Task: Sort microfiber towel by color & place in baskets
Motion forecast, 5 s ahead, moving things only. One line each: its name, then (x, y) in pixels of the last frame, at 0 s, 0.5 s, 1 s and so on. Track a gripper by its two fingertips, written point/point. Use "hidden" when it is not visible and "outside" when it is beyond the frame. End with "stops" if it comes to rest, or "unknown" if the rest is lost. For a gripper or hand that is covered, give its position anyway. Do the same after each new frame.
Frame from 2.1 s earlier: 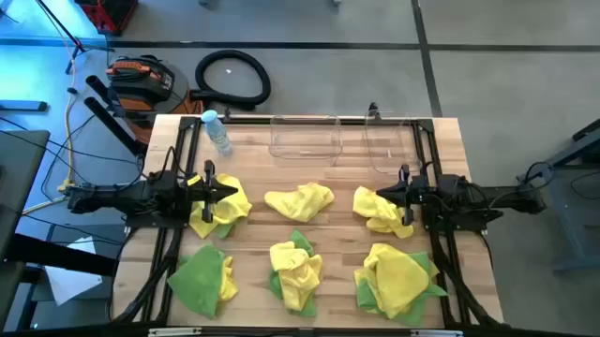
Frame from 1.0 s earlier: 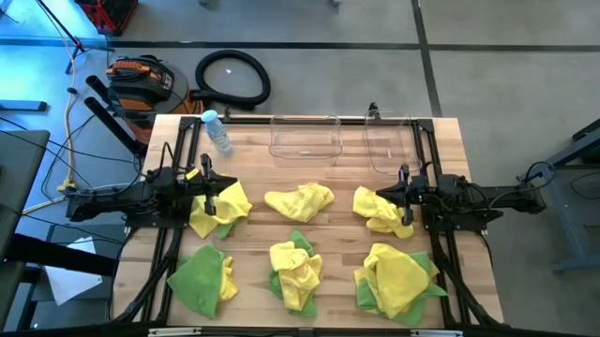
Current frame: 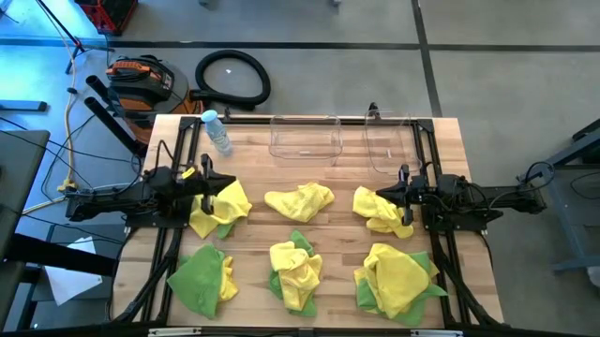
yellow microfiber towel: (300, 201) (300, 201) (300, 201) (300, 201) (300, 201) (300, 201) (302, 201) (301, 192) (303, 174) (306, 157) (305, 149)
robot's left gripper: (236, 179)/(236, 179) (226, 151)/(226, 151) (260, 150)/(260, 151) (292, 167)/(294, 177) (308, 180)/(312, 191) (307, 197)/(312, 206) (301, 205)/(306, 212) (299, 187)/(299, 187) (304, 126)/(304, 126) (309, 146)/(309, 146) (305, 149)/(306, 149)

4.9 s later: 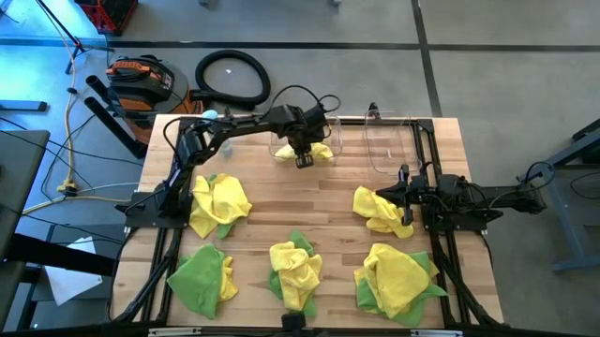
robot's left gripper: (305, 149)/(305, 150) (305, 142)/(305, 143) (308, 146)/(310, 150) (306, 138)/(309, 144) (311, 136)/(313, 143) (318, 146)/(321, 153) (318, 152)/(318, 152) (293, 167)/(293, 167) (257, 170)/(257, 170) (248, 173)/(248, 173) (248, 174)/(248, 174)
robot's right gripper: (376, 193)/(376, 193) (376, 193)/(376, 193) (376, 193)/(376, 193) (376, 193)/(376, 193) (376, 193)/(376, 193) (376, 193)/(376, 193) (376, 193)/(376, 193) (384, 177)/(384, 177) (376, 170)/(376, 170) (385, 199)/(385, 199) (392, 215)/(395, 214)

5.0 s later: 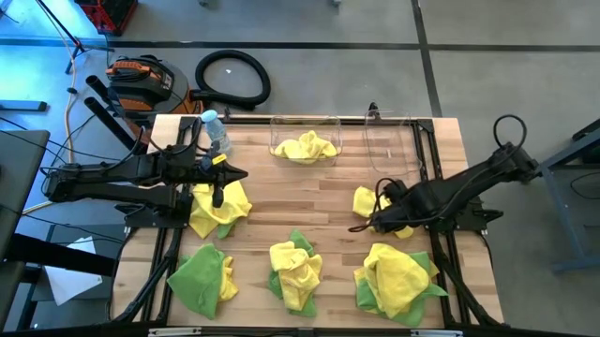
yellow microfiber towel: (382, 212) (382, 212) (382, 210) (379, 201) (352, 169) (303, 139) stops
robot's right gripper: (392, 215)/(396, 214) (383, 219)/(397, 215) (388, 217)/(392, 216) (394, 202)/(394, 202) (369, 160)/(369, 160) (318, 126)/(318, 126) (302, 136)/(302, 136) (295, 147)/(298, 146) (293, 143)/(302, 140) (307, 136)/(315, 131) (309, 160)/(314, 155)

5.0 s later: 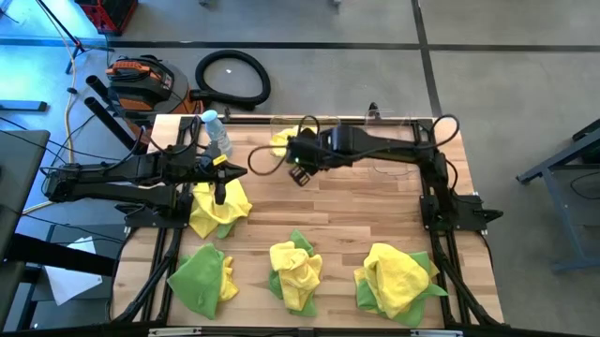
robot's left gripper: (248, 171)/(248, 171) (247, 171)/(247, 171) (257, 183)/(257, 183) (249, 203)/(249, 203) (245, 220)/(245, 220) (234, 230)/(239, 233) (205, 258)/(211, 264) (201, 264)/(207, 270) (202, 268)/(204, 270) (200, 267)/(200, 267) (199, 263)/(201, 265)
robot's right gripper: (309, 161)/(314, 157) (324, 190)/(324, 190) (343, 212)/(343, 212) (360, 231)/(360, 231) stops

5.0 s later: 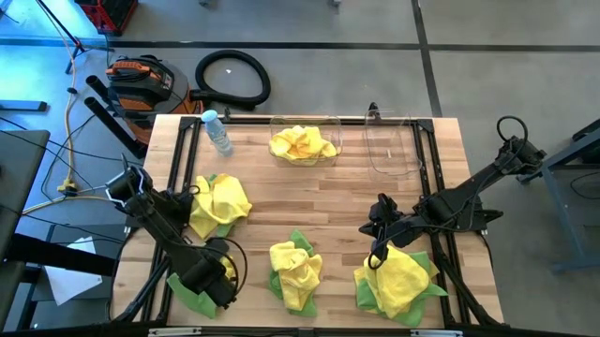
green microfiber towel: (198, 282) (197, 282) (196, 282) (196, 282) (195, 281) (201, 271) (216, 251) (254, 223) (289, 202) (301, 185) (302, 181)
robot's left gripper: (199, 263)/(201, 265) (196, 269)/(202, 274) (192, 268)/(192, 268) (185, 261)/(190, 265) (187, 268)/(191, 272) (181, 268)/(181, 268) (211, 245)/(211, 245) (258, 204)/(258, 204) (295, 187)/(295, 187) (306, 173)/(306, 173) (302, 164)/(302, 164)
robot's right gripper: (360, 231)/(360, 230) (360, 231)/(360, 230) (360, 231)/(360, 230) (360, 231)/(360, 230) (360, 230)/(360, 230) (359, 230)/(360, 230) (357, 227)/(357, 227) (343, 213)/(347, 205) (313, 192)/(319, 180) (298, 180)/(305, 169) (301, 174)/(309, 163)

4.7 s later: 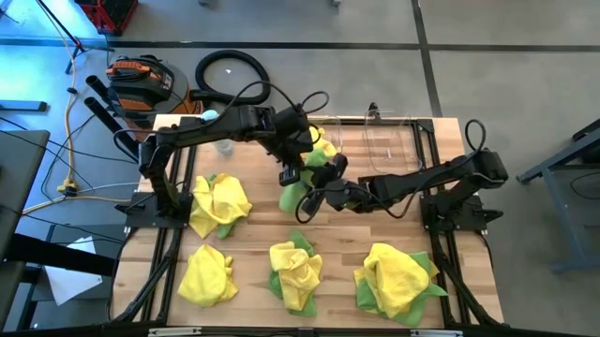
green microfiber towel: (303, 182) (302, 181) (306, 181) (313, 183) (334, 170) (365, 147) (397, 138) (402, 143) (391, 149) (384, 151) (384, 152)
robot's left gripper: (304, 169)/(304, 169) (303, 167)/(303, 167) (307, 168)/(307, 168) (304, 158)/(304, 163) (279, 138)/(279, 145) (264, 150)/(264, 157) (251, 151)/(252, 157) (250, 147)/(252, 153) (251, 144)/(252, 150) (248, 138)/(250, 143) (247, 136)/(250, 141)
robot's right gripper: (299, 178)/(307, 167) (301, 171)/(309, 161) (302, 175)/(308, 167) (308, 177)/(309, 177) (332, 163)/(332, 162) (372, 132)/(372, 132) (413, 125)/(413, 125) (404, 124)/(404, 124) (392, 124)/(392, 124) (377, 140)/(378, 140) (373, 140)/(380, 139)

